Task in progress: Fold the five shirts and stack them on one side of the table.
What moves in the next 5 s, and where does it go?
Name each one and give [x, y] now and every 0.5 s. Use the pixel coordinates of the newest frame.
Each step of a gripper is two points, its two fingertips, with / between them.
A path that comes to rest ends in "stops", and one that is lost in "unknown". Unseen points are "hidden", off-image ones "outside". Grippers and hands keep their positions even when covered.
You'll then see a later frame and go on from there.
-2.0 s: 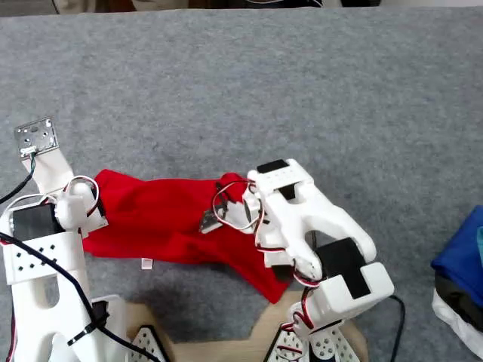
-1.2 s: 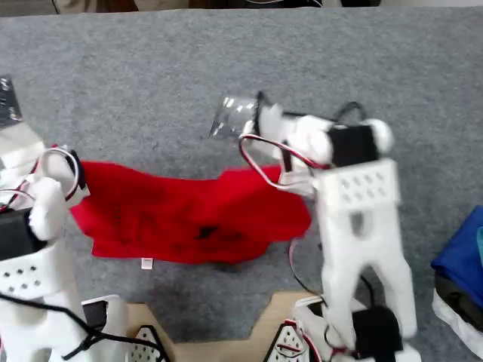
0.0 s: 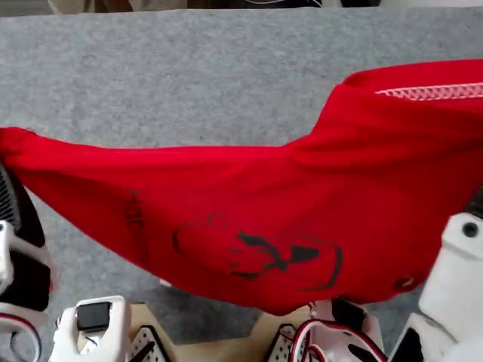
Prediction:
red T-shirt: [268, 207] [246, 177] [228, 171] [226, 150] [225, 129] [226, 145] [226, 160] [226, 167] [225, 174] [225, 180] [225, 181]
left gripper: [8, 160]/[0, 163] [32, 109]/[25, 111] [101, 83]/[95, 84] [114, 67]/[108, 68] [127, 51]/[121, 51] [123, 80]/[117, 81] [118, 115]/[112, 116] [116, 144]/[110, 146] [117, 173]/[111, 175] [117, 197]/[111, 200] [114, 204]/[108, 206]
right gripper: [477, 162]/[481, 168] [456, 36]/[463, 41] [325, 38]/[331, 41] [318, 25]/[324, 26] [312, 12]/[318, 12] [310, 52]/[315, 53] [309, 81]/[315, 84] [315, 115]/[320, 118] [323, 166]/[328, 169] [330, 207]/[335, 210] [333, 215]/[340, 213]

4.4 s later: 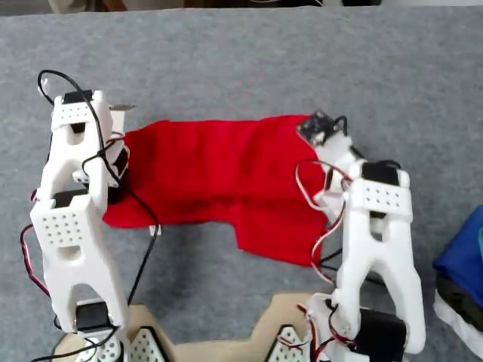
left gripper: [118, 196]/[112, 198] [115, 203]/[109, 205] [112, 209]/[106, 211] [118, 212]/[105, 213] [129, 198]/[109, 200] [139, 164]/[121, 172] [136, 163]/[118, 172] [132, 162]/[116, 171] [132, 157]/[116, 167] [141, 146]/[126, 153] [135, 152]/[126, 156]
right gripper: [330, 206]/[334, 210] [332, 213]/[339, 212] [335, 220]/[345, 215] [331, 231]/[345, 222] [307, 231]/[324, 221] [260, 213]/[278, 202] [263, 214]/[281, 203] [266, 215]/[284, 204] [271, 203]/[289, 193] [282, 153]/[301, 145] [293, 146]/[309, 139]

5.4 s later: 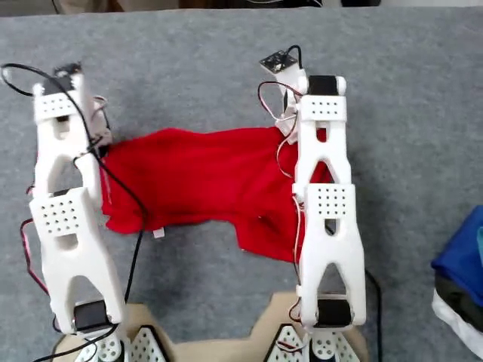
left gripper: [107, 152]/[99, 157] [131, 141]/[121, 146] [148, 160]/[137, 166] [111, 193]/[99, 198] [79, 222]/[67, 227] [70, 228]/[58, 233] [60, 233]/[49, 239] [58, 235]/[48, 241] [56, 234]/[45, 240] [52, 232]/[42, 238] [51, 232]/[41, 238]
right gripper: [295, 146]/[311, 139] [303, 129]/[319, 122] [303, 124]/[319, 115] [290, 184]/[302, 169] [284, 247]/[293, 228] [284, 251]/[293, 232] [283, 255]/[294, 237] [283, 259]/[292, 243] [282, 260]/[289, 248] [280, 260]/[285, 254] [287, 216]/[290, 211]

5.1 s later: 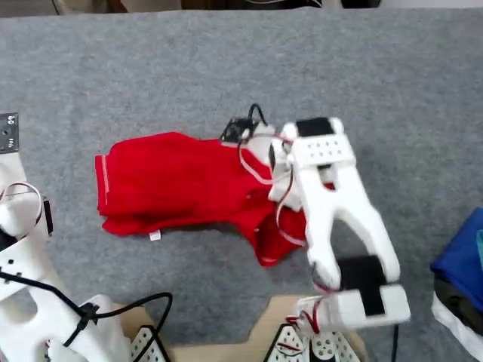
red T-shirt: [222, 189] [216, 180] [216, 181] [216, 181] [215, 180] [214, 179] [214, 179] [214, 179] [214, 179] [210, 181] [214, 180]
left gripper: [51, 232]/[41, 238] [51, 232]/[41, 238] [51, 233]/[41, 239] [51, 234]/[41, 240] [51, 234]/[41, 240] [61, 232]/[51, 238] [82, 220]/[67, 228] [106, 203]/[82, 214] [129, 186]/[98, 201] [125, 186]/[107, 194] [149, 167]/[142, 170]
right gripper: [289, 201]/[293, 196] [288, 164]/[292, 160] [309, 149]/[318, 135] [292, 197]/[301, 182] [269, 194]/[278, 181] [262, 169]/[271, 158] [269, 157]/[278, 147] [276, 148]/[286, 140] [284, 140]/[293, 133] [318, 130]/[327, 125] [359, 127]/[369, 124]

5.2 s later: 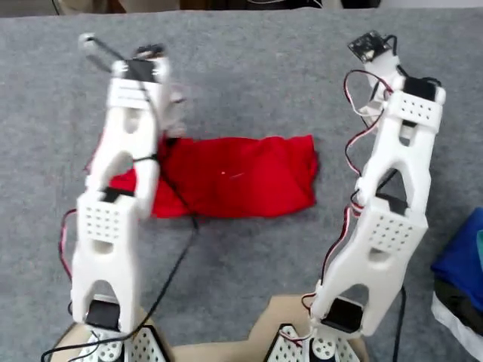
red T-shirt: [219, 178] [237, 175] [255, 172] [261, 171] stops
left gripper: [171, 152]/[164, 155] [228, 150]/[222, 153] [286, 149]/[280, 151] [305, 114]/[294, 123] [261, 98]/[248, 109] [174, 140]/[163, 144] [130, 171]/[119, 176] [113, 203]/[103, 207] [114, 219]/[104, 223] stops
right gripper: [374, 129]/[383, 126] [385, 128]/[395, 125] [397, 128]/[407, 125] [398, 125]/[408, 122] [355, 127]/[365, 124] [272, 140]/[282, 135] [256, 152]/[266, 148] [250, 156]/[260, 153] [241, 155]/[252, 152] [230, 170]/[240, 167] [239, 170]/[249, 167]

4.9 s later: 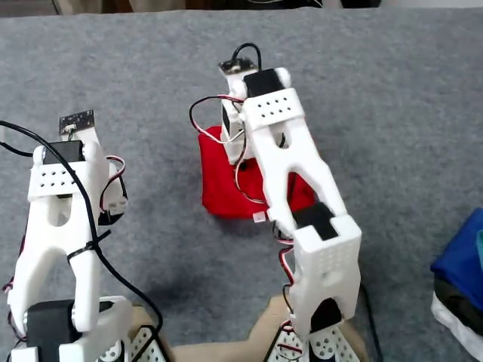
left gripper: [114, 220]/[104, 224] [114, 220]/[104, 224] [114, 220]/[104, 224] [114, 220]/[104, 224] [114, 220]/[104, 224] [161, 181]/[150, 185] [200, 155]/[188, 160] [215, 160]/[204, 163] [230, 165]/[221, 166] [215, 144]/[204, 145] [225, 189]/[216, 190]
right gripper: [241, 168]/[251, 165] [231, 176]/[241, 173] [254, 170]/[263, 169] [295, 158]/[304, 158] [314, 155]/[324, 157] [310, 165]/[320, 166] [309, 177]/[319, 176] [318, 189]/[328, 187] [326, 201]/[336, 198] [295, 162]/[305, 158] [280, 147]/[290, 142]

